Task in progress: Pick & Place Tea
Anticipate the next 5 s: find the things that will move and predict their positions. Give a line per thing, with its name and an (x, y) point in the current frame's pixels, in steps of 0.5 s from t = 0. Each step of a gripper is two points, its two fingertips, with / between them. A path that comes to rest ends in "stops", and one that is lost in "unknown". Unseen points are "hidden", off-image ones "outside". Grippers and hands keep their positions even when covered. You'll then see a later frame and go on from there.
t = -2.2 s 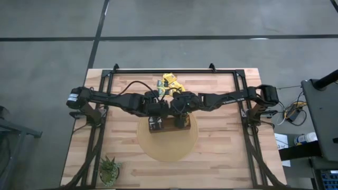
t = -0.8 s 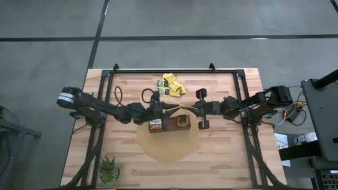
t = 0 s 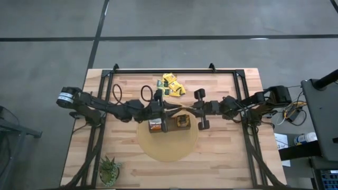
yellow tea bag: (181, 108) (181, 110) (173, 116) (170, 119) (170, 119) (170, 120) (170, 124) stops
robot's left gripper: (181, 105)/(182, 107) (182, 108)/(182, 108) (180, 112)/(180, 112) (172, 112)/(172, 112) (171, 112)/(171, 112) (171, 112)/(171, 113) (170, 110)/(172, 116) (165, 106)/(167, 112) (156, 103)/(158, 108) (145, 102)/(146, 108) (137, 97)/(138, 102)
robot's right gripper: (186, 108)/(186, 108) (183, 111)/(183, 110) (175, 117)/(174, 109) (171, 120)/(170, 110) (171, 115)/(171, 113) (173, 117)/(173, 117) (173, 117)/(173, 117) (173, 116)/(173, 116) (176, 109)/(176, 109) (181, 97)/(181, 97) (185, 88)/(185, 88)

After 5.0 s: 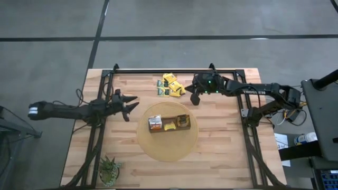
yellow tea bag: (175, 86) (175, 86) (175, 86) (175, 86) (175, 86) (175, 86) (175, 86) (174, 87) (173, 88) (172, 89) (172, 108)
robot's right gripper: (185, 88)/(185, 88) (187, 83)/(187, 83) (184, 82)/(184, 82) (176, 88)/(177, 83) (175, 91)/(179, 86) (175, 88)/(179, 83) (174, 91)/(175, 85) (174, 94)/(175, 89) (174, 89)/(175, 89) (174, 92)/(174, 92) (173, 104)/(173, 104)

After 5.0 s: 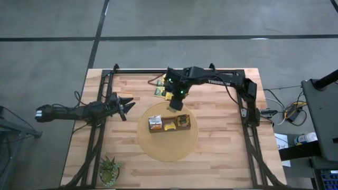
yellow tea bag: (172, 108) (171, 120) (170, 122) (170, 123) stops
robot's right gripper: (173, 104)/(173, 104) (171, 115)/(171, 115) (170, 116)/(170, 116) (170, 117)/(170, 117) (170, 119)/(170, 119) (168, 124)/(168, 120) (171, 114)/(173, 109) (177, 99)/(179, 95) (183, 98)/(185, 93) (186, 100)/(188, 96) (189, 99)/(189, 99)

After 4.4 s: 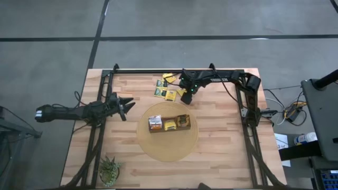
yellow tea bag: (182, 92) (181, 95) (180, 98) (175, 104) (172, 115) (170, 121) (169, 123) (171, 127) (170, 123) hidden hidden
robot's right gripper: (185, 99)/(187, 94) (189, 99)/(189, 99) (185, 100)/(185, 100) (179, 106)/(179, 106) (177, 116)/(177, 116) (175, 123)/(175, 123) (175, 126)/(175, 126) (175, 126)/(175, 125) (173, 129)/(173, 127) (170, 128)/(169, 124) (168, 133)/(167, 126)

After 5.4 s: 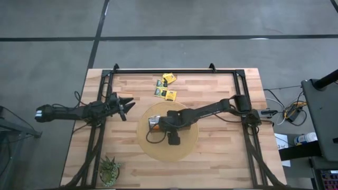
robot's right gripper: (168, 134)/(168, 127) (169, 128)/(169, 121) (170, 117)/(171, 111) (170, 121)/(170, 115) (167, 110)/(168, 105) (171, 94)/(172, 89) (172, 82)/(173, 77) (175, 85)/(175, 80) (171, 98)/(170, 93) (172, 95)/(172, 90) (172, 91)/(172, 86)

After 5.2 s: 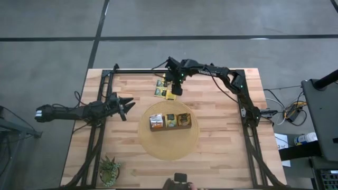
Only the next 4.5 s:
robot's right gripper: (172, 89)/(172, 85) (172, 91)/(172, 87) (171, 88)/(171, 84) (166, 77)/(167, 73) (167, 76)/(169, 72) (169, 79)/(171, 76) (172, 79)/(174, 76) (173, 79)/(173, 78) (175, 74)/(175, 74) (175, 76)/(175, 76)

